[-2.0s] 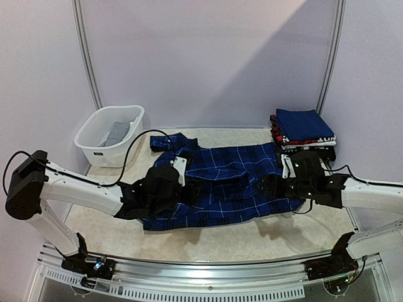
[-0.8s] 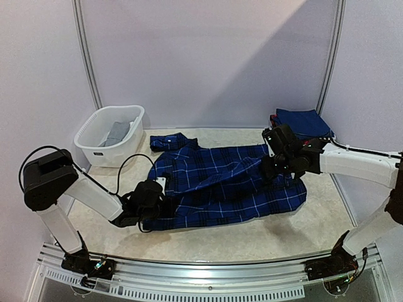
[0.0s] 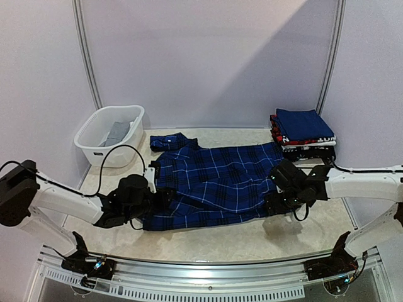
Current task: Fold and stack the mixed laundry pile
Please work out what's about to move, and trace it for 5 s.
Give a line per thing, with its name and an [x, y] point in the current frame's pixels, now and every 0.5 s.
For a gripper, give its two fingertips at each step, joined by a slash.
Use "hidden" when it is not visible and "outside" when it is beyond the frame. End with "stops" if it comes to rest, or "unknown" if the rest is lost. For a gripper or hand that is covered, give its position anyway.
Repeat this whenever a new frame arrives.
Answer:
robot's left gripper: [171, 190]/[176, 191] [166, 177]/[176, 179] [182, 178]/[192, 181] [185, 184]/[193, 186] [184, 183]/[192, 185] [183, 185]/[190, 186] [179, 187]/[186, 188] [176, 185]/[184, 187] [174, 184]/[183, 186] [171, 183]/[182, 185] [165, 188]/[176, 190]
robot's right gripper: [266, 206]/[287, 199] [265, 197]/[286, 197] [278, 188]/[296, 195] [279, 190]/[294, 199] [271, 194]/[281, 201] [273, 193]/[275, 195] [285, 184]/[286, 184] [295, 191]/[296, 191] [291, 183]/[293, 183] [285, 189]/[304, 186] [284, 175]/[304, 176]

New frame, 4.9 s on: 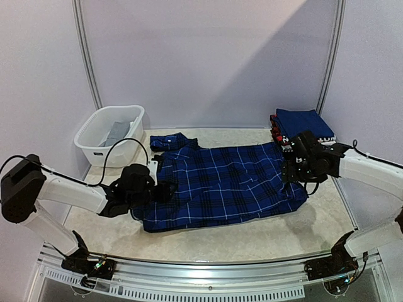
robot's left gripper: [168, 184]/[177, 186] [151, 197]/[164, 198] [144, 212]/[157, 212] [151, 212]/[162, 212] [159, 210]/[163, 210] [160, 212]/[160, 212] [151, 214]/[151, 214] [137, 211]/[149, 211] [161, 199]/[173, 201] [174, 203]/[185, 206] [176, 205]/[186, 208]
robot's right gripper: [283, 174]/[305, 175] [281, 183]/[290, 185] [279, 190]/[286, 192] [281, 190]/[289, 193] [277, 191]/[286, 192] [270, 186]/[279, 187] [261, 184]/[270, 185] [258, 175]/[267, 175] [258, 177]/[267, 177] [258, 184]/[270, 184] [258, 190]/[272, 190]

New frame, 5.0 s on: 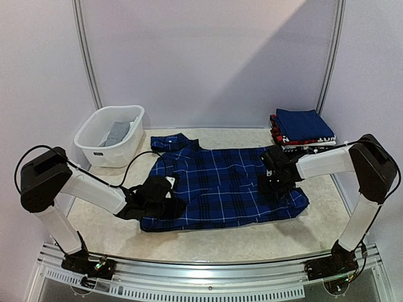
blue plaid shirt: [220, 186] [221, 196] [224, 208] [225, 216] stops
robot's left gripper: [176, 205]/[186, 208] [177, 214]/[186, 217] [180, 229]/[188, 232] [171, 237]/[181, 242] [162, 222]/[175, 229] [154, 207]/[171, 217] [151, 187]/[169, 194] [164, 171]/[177, 174] [161, 179]/[171, 181] [164, 179]/[174, 181] [158, 170]/[169, 172]
robot's right gripper: [258, 190]/[272, 190] [257, 201]/[272, 202] [264, 214]/[279, 215] [271, 226]/[287, 226] [271, 211]/[291, 211] [271, 202]/[291, 204] [262, 186]/[287, 189] [269, 171]/[292, 177] [273, 167]/[295, 174] [276, 168]/[298, 175] [288, 162]/[307, 171]

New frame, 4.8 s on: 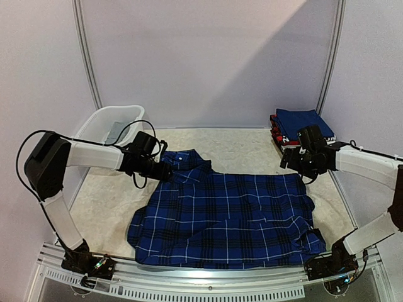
blue plaid shirt: [225, 218] [225, 218] [225, 217] [225, 217] [225, 215] [226, 215] [226, 219] [226, 222] [225, 225] [223, 228] [223, 229]
robot's left gripper: [159, 172]/[171, 175] [157, 172]/[167, 173] [163, 178]/[170, 179] [169, 178]/[169, 178] [168, 167]/[168, 167] [165, 170]/[165, 170] [165, 175]/[165, 175] [158, 192]/[158, 192] [155, 204]/[155, 204] [153, 210]/[159, 212] [159, 194]/[165, 196]
robot's right gripper: [282, 162]/[303, 170] [287, 166]/[303, 173] [289, 173]/[296, 176] [291, 173]/[292, 173] [295, 165]/[295, 165] [299, 167]/[299, 167] [307, 175]/[307, 175] [311, 193]/[311, 193] [309, 197]/[311, 199] [308, 183]/[314, 189] [287, 193]/[294, 198]

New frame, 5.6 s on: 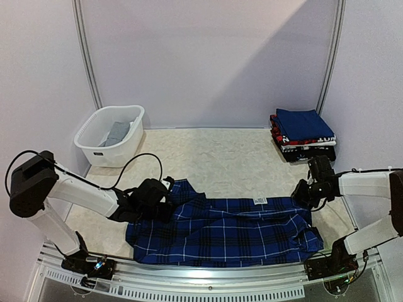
robot's left gripper: [170, 208]/[174, 209] [170, 207]/[174, 208] [171, 202]/[175, 204] [167, 206]/[172, 208] [162, 202]/[171, 205] [147, 176]/[162, 178] [152, 190]/[159, 190] [154, 169]/[154, 169] [170, 188]/[170, 188] [215, 190]/[215, 190] [247, 213]/[256, 230]
robot's right gripper: [292, 195]/[299, 200] [295, 181]/[303, 186] [278, 175]/[286, 179] [261, 206]/[270, 207] [274, 216]/[282, 217] [278, 208]/[287, 209] [278, 207]/[288, 208] [278, 206]/[288, 206] [276, 201]/[286, 202] [286, 191]/[296, 192] [300, 182]/[311, 184]

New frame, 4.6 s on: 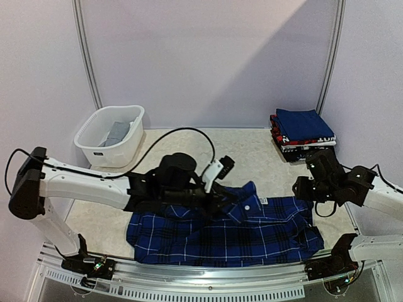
robot's left gripper: [236, 199]/[236, 199] [240, 207]/[252, 226] [180, 184]/[191, 190] [173, 195]/[181, 197] [174, 199]/[180, 200] [172, 202]/[178, 204] [168, 200]/[174, 201] [164, 201]/[169, 202] [163, 201]/[169, 202] [160, 197]/[165, 198] [156, 196]/[162, 197]
robot's right gripper: [293, 188]/[303, 189] [297, 184]/[309, 186] [267, 215]/[279, 216] [258, 235]/[270, 236] [259, 243]/[269, 244] [259, 245]/[261, 245] [279, 214]/[279, 214] [321, 192]/[321, 192] [316, 192]/[317, 192] [310, 198]/[313, 199] [295, 188]/[310, 193]

